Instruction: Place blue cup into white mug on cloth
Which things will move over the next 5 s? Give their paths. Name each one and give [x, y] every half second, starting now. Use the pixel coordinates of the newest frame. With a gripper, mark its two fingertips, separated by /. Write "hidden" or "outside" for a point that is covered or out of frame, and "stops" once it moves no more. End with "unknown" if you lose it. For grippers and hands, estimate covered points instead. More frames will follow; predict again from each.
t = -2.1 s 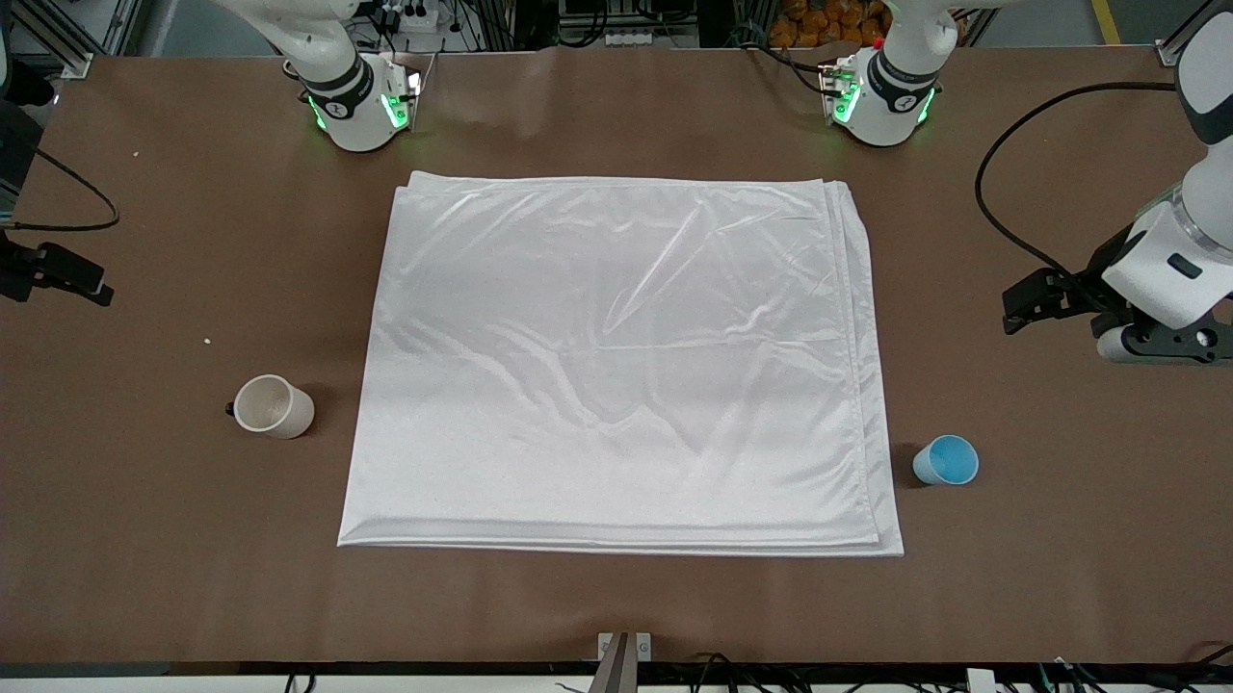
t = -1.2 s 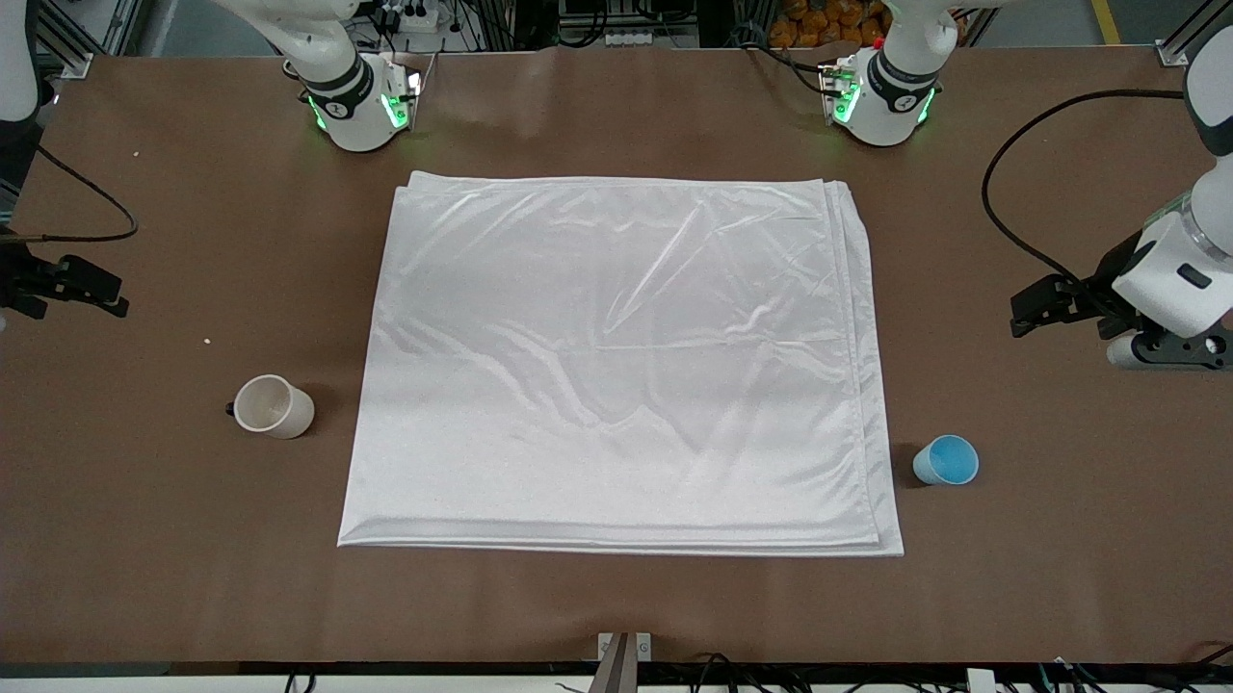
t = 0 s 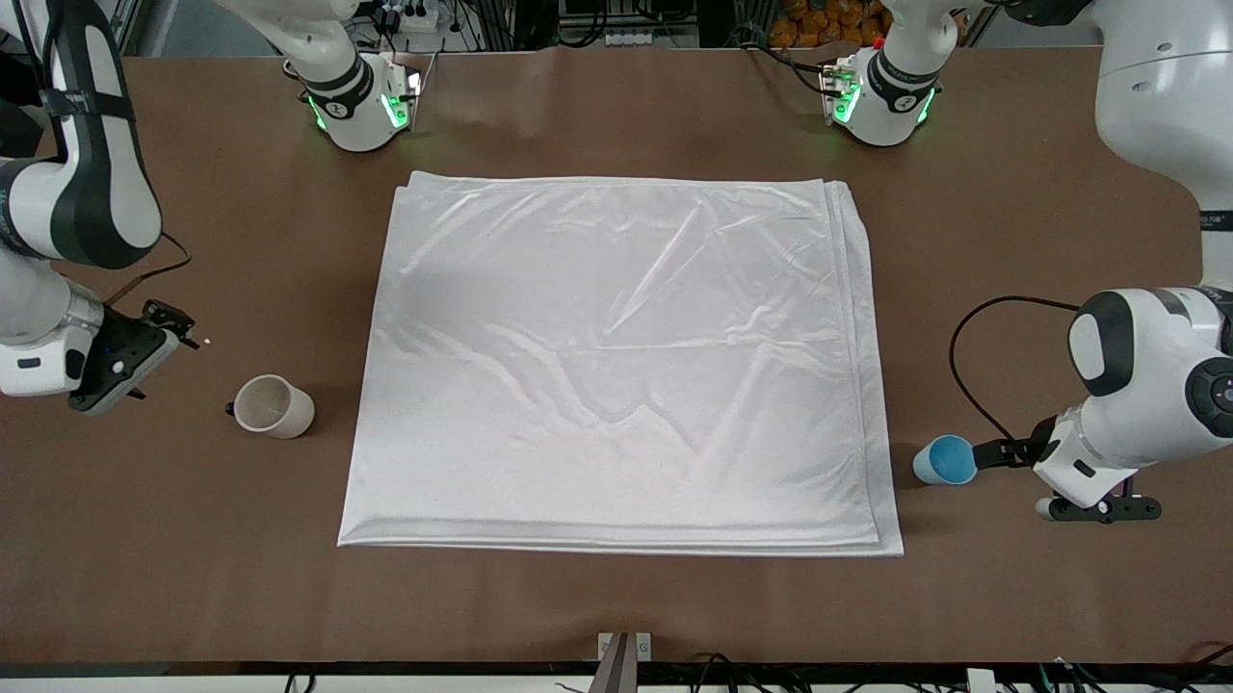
white mug: [272, 406] [272, 406] [272, 406] [272, 406] [274, 406] [281, 414] [324, 412] [410, 398] [529, 371] [581, 361] [593, 360]
blue cup: [946, 460] [946, 460] [946, 460] [946, 460] [959, 470] [979, 468] [919, 458] [855, 443] [784, 419] [753, 408] [721, 393]
robot's left gripper: [980, 464]/[1040, 462] [960, 463]/[1017, 462] [945, 462]/[998, 462] [959, 465]/[972, 465] [973, 474]/[977, 474] [994, 473]/[997, 473] [934, 462]/[937, 462] [871, 445]/[874, 445] [794, 419]/[798, 419] [773, 410]/[776, 409] [741, 394]/[744, 394]
robot's right gripper: [140, 392]/[190, 346] [187, 427]/[213, 374] [215, 437]/[225, 386] [218, 438]/[223, 388] [231, 432]/[233, 401] [240, 428]/[241, 417] [285, 425]/[285, 414] [375, 411]/[376, 400] [496, 378]/[496, 367] [545, 367]/[546, 357] [559, 369]/[558, 338]

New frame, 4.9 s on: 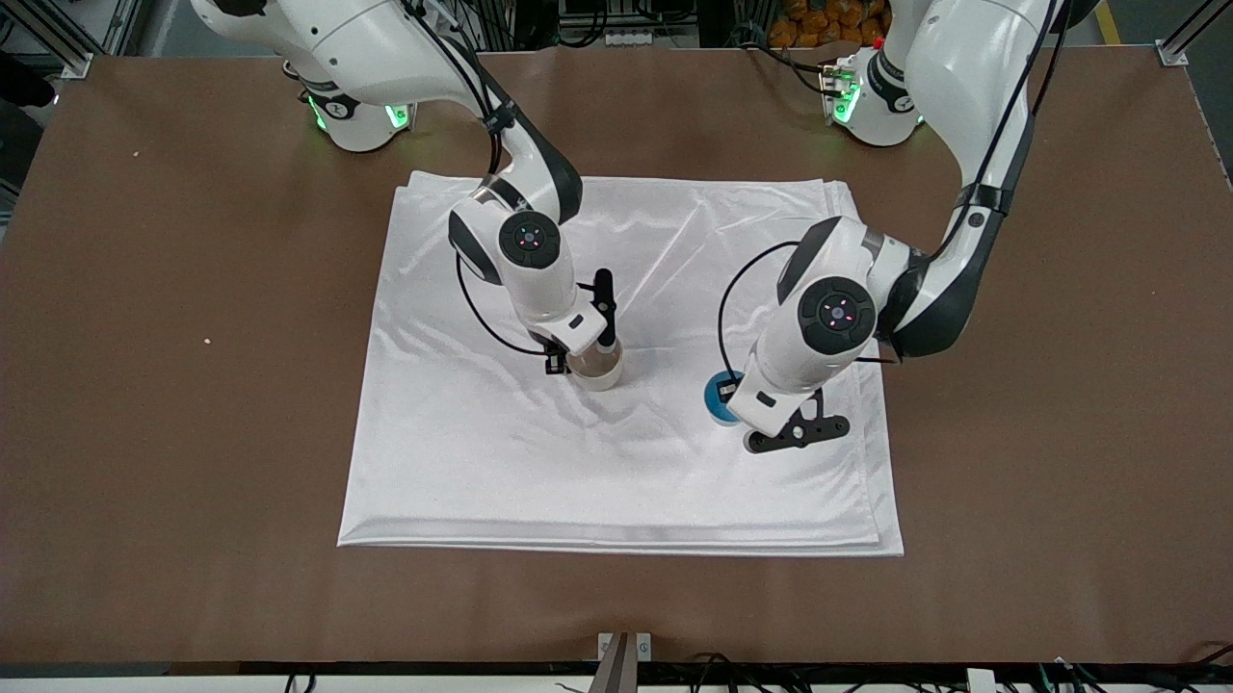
blue cup: [730, 398] [684, 373] [636, 351] [605, 349] [595, 353] stops
robot's left gripper: [747, 398]/[750, 397] [703, 372]/[706, 372] [656, 346]/[659, 346] [622, 350]/[625, 350] [613, 348]/[616, 347] [608, 351]/[620, 350] [596, 365]/[647, 358] [723, 436]/[782, 428] [978, 470]/[1043, 465] [1001, 426]/[1070, 422] [1060, 324]/[1142, 323]
robot's right gripper: [559, 365]/[559, 343] [520, 379]/[525, 335] [391, 353]/[418, 303] [198, 354]/[251, 311] [52, 323]/[125, 292] [9, 298]/[89, 279] outside/[78, 275] outside/[55, 273] outside/[66, 258] outside/[76, 259] [24, 256]/[101, 262]

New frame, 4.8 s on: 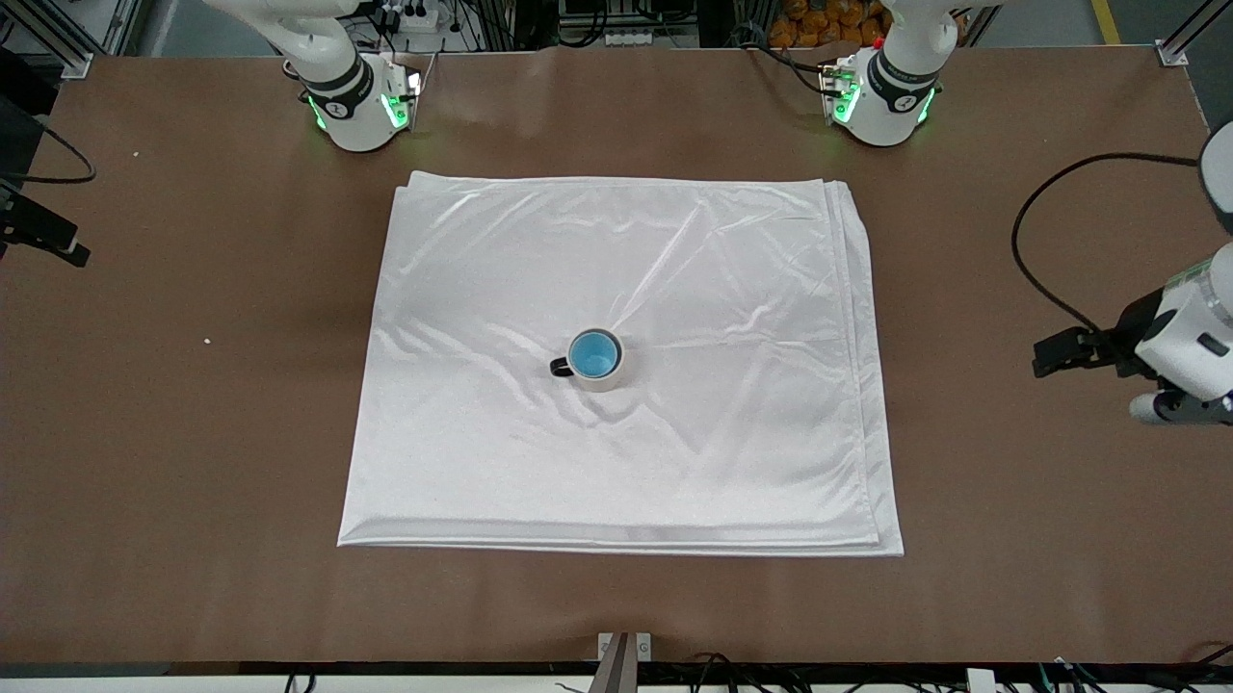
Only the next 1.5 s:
robot's left gripper: [1039, 371]/[1114, 369] [1053, 281]/[1136, 281] [1045, 277]/[1126, 277] [1035, 281]/[1114, 282]
robot's right gripper: [6, 253]/[83, 259] [42, 257]/[119, 263] stops

